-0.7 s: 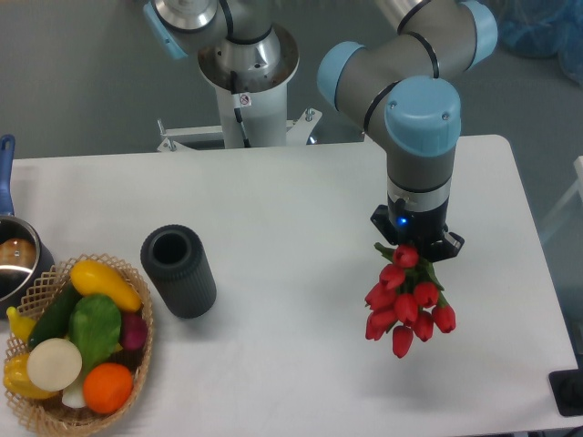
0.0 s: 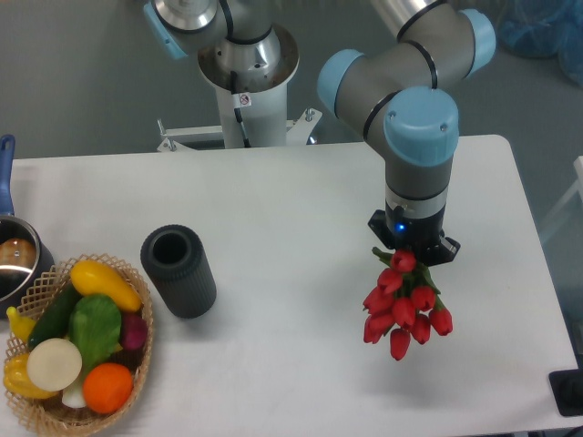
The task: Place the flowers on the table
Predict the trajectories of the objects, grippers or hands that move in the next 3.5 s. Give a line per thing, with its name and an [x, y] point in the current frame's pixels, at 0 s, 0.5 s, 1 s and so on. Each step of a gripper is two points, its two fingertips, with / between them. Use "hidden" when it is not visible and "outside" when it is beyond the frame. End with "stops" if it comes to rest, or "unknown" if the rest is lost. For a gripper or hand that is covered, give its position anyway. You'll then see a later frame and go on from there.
bunch of red tulips: [407, 290] [388, 308] [375, 328] [372, 337] stops
gripper: [414, 266]/[408, 263] [397, 281]/[392, 278] [369, 306]/[357, 299] [372, 322]/[330, 294] [384, 323]/[340, 297] [401, 314]/[354, 290] [404, 313]/[357, 289] [406, 311]/[359, 286]

